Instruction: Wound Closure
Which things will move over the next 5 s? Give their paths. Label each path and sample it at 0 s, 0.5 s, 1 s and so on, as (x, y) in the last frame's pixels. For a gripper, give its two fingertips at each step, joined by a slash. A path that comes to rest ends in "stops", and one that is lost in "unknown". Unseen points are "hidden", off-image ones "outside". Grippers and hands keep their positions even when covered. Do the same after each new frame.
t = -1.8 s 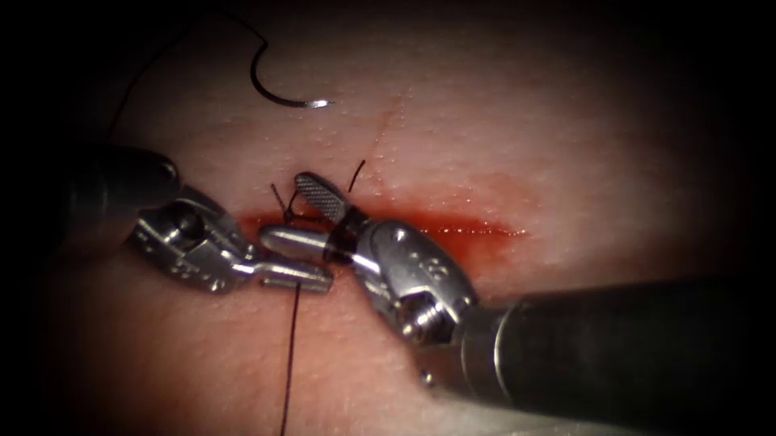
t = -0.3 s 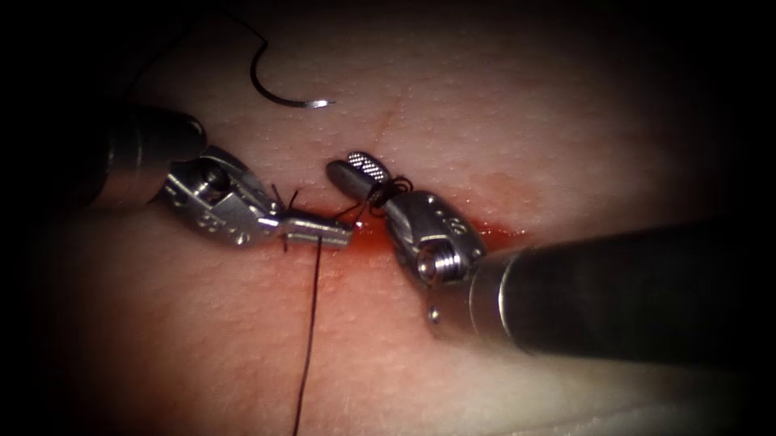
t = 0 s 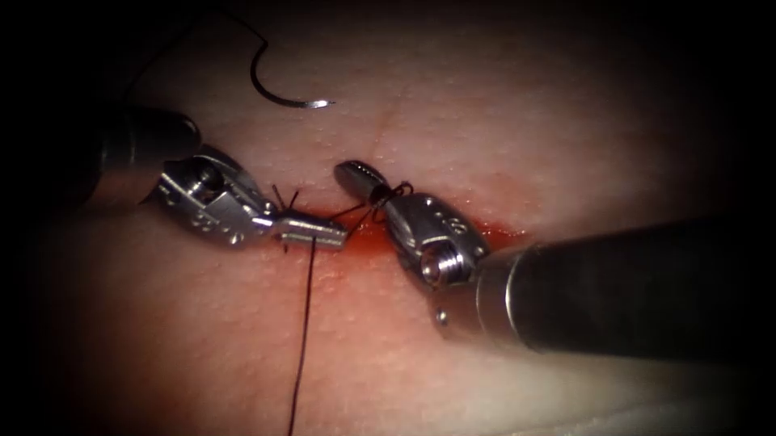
black suture thread: (312, 259) (296, 230) (326, 209) (341, 203) (339, 203) (342, 203) (345, 203) (345, 206) (341, 205) (315, 207) (273, 212)
left gripper: (347, 231)/(343, 243) (331, 153)/(327, 166) (364, 65)/(360, 77) (376, 21)/(373, 31) (377, 4)/(373, 13) outside outside outside outside outside (301, 133)/(296, 148)
right gripper: (337, 171)/(346, 163) (324, 197)/(331, 191) (319, 212)/(328, 205) (316, 226)/(325, 218) (308, 243)/(318, 236) (312, 258)/(323, 251) (316, 273)/(328, 265) (318, 289)/(333, 281) (296, 317)/(314, 304) (285, 326)/(313, 288) (292, 317)/(333, 243)

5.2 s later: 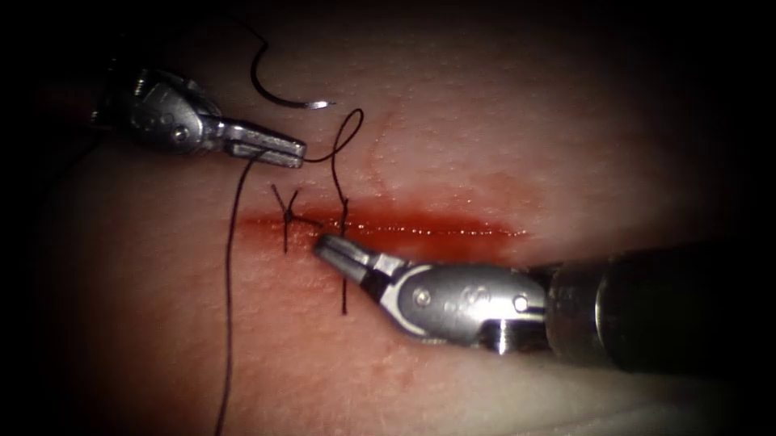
black suture thread: (278, 217) (267, 231) (264, 241) (258, 243) (262, 235) (272, 236) (281, 237) (286, 241) (286, 246) (284, 255) (274, 262)
left gripper: (306, 147)/(301, 163) (298, 191)/(296, 207) (306, 219)/(303, 233) (295, 224)/(293, 237) (295, 210)/(292, 222) (307, 205)/(304, 218) (319, 201)/(316, 215) (321, 201)/(318, 215) (315, 207)/(314, 219) (311, 227)/(309, 239) (299, 256)/(297, 269)
right gripper: (314, 248)/(321, 237) (312, 208)/(316, 197) (292, 185)/(297, 174) (278, 177)/(280, 166) (274, 165)/(276, 154) (294, 221)/(284, 198) (314, 277)/(291, 242) (336, 318)/(293, 267) (350, 334)/(300, 281) (340, 318)/(316, 294) (335, 279)/(327, 269)

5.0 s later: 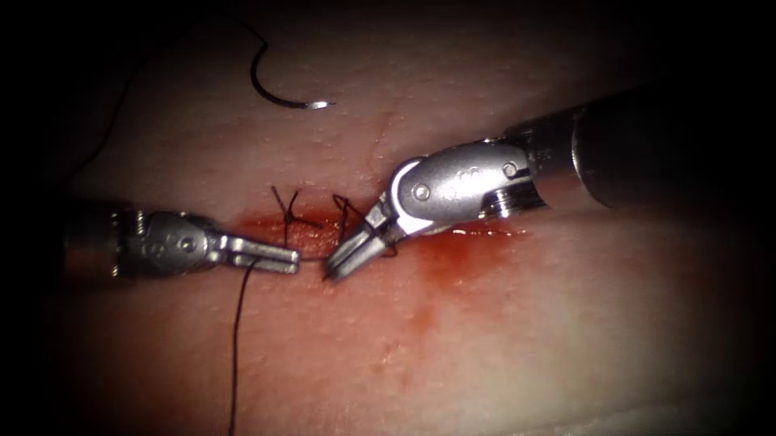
black suture thread: (274, 262) (308, 287) (320, 278) (331, 270) (336, 266) (302, 259) (284, 266) (262, 252) (238, 231) (245, 233) (264, 250)
left gripper: (299, 256)/(297, 269) (307, 352)/(303, 368) outside outside outside (324, 434)/(315, 434) (335, 349)/(326, 368) (318, 252)/(310, 274) (294, 159)/(286, 177) (300, 173)/(295, 186) (314, 212)/(310, 224)
right gripper: (335, 279)/(327, 269) (349, 245)/(342, 235) (347, 215)/(340, 204) (344, 185)/(338, 173) (343, 171)/(337, 159) (357, 183)/(340, 125) (304, 202)/(301, 175) (280, 234)/(279, 219) (267, 269)/(265, 254) (259, 233)/(260, 219) (269, 196)/(275, 183)

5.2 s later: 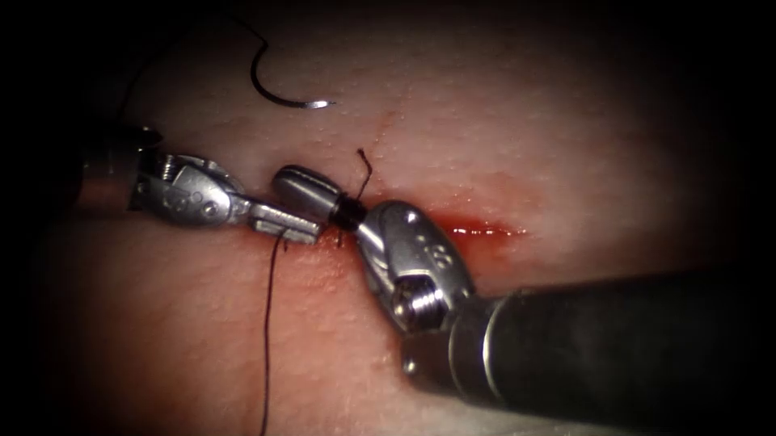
black suture thread: (272, 258) (304, 264) (331, 259) (328, 256) (307, 251) (308, 236) (315, 202) (334, 199) (346, 202) (321, 204) (280, 203)
left gripper: (320, 226)/(315, 240) (346, 237)/(341, 251) (370, 216)/(366, 230) (367, 208)/(364, 222) (348, 205)/(344, 219) (341, 93)/(339, 105) (356, 18)/(355, 29) (373, 5)/(372, 16) (366, 4)/(365, 17) (343, 14)/(342, 28) (326, 21)/(325, 36)
right gripper: (274, 183)/(283, 171) (298, 196)/(354, 156) (325, 171)/(378, 145) (332, 171)/(376, 152) (348, 167)/(358, 160) (341, 197)/(350, 190) (319, 231)/(329, 224) (324, 236)/(336, 227) (327, 245)/(338, 236) (323, 255)/(350, 227) (315, 235)/(367, 184)

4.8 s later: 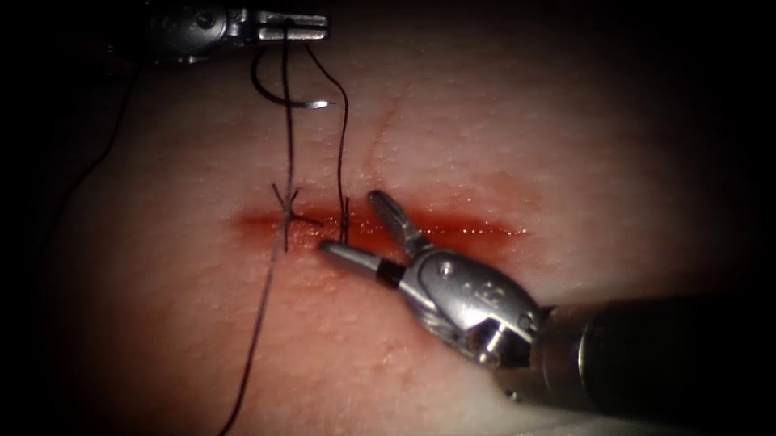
black suture thread: (290, 206) (265, 200) (243, 195) (234, 197) (228, 199) (218, 209) (355, 249) (556, 312) (631, 335) stops
left gripper: (327, 22)/(326, 36) (324, 20)/(323, 36) (322, 19)/(321, 36) (325, 24)/(324, 42) (327, 35)/(326, 53) (326, 46)/(323, 66) (447, 103)/(444, 126) (624, 201)/(617, 225) (666, 207)/(611, 331) (547, 199)/(492, 339) (372, 223)/(369, 281)
right gripper: (321, 246)/(373, 194) (305, 220)/(357, 170) (287, 200)/(337, 151) (266, 202)/(310, 152) (269, 192)/(313, 142) (308, 187)/(354, 136) (450, 149)/(493, 99) (565, 104)/(605, 61) (582, 85)/(624, 46) (551, 111)/(586, 60) (504, 160)/(526, 90)

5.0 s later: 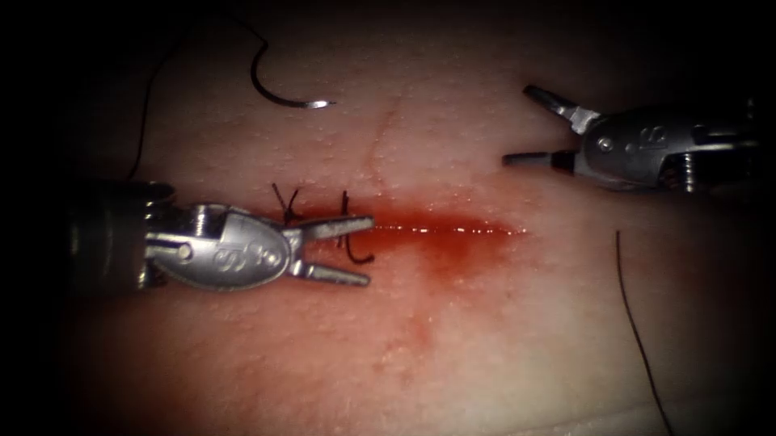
left gripper: (372, 223)/(369, 281) (371, 228)/(373, 284) (386, 233)/(387, 282) (367, 240)/(366, 258) (337, 222)/(337, 233) (324, 215)/(324, 226) (327, 220)/(327, 231) (325, 230)/(325, 243) (325, 236)/(325, 247) (276, 253)/(276, 264) (228, 271)/(228, 282)
right gripper: (504, 160)/(526, 90) (486, 200)/(505, 127) (471, 224)/(488, 149) (444, 245)/(458, 171) (378, 262)/(389, 189) (318, 257)/(327, 185) (284, 252)/(294, 182) (263, 243)/(272, 180) (259, 217)/(261, 206) (352, 222)/(359, 186) (444, 228)/(458, 167)

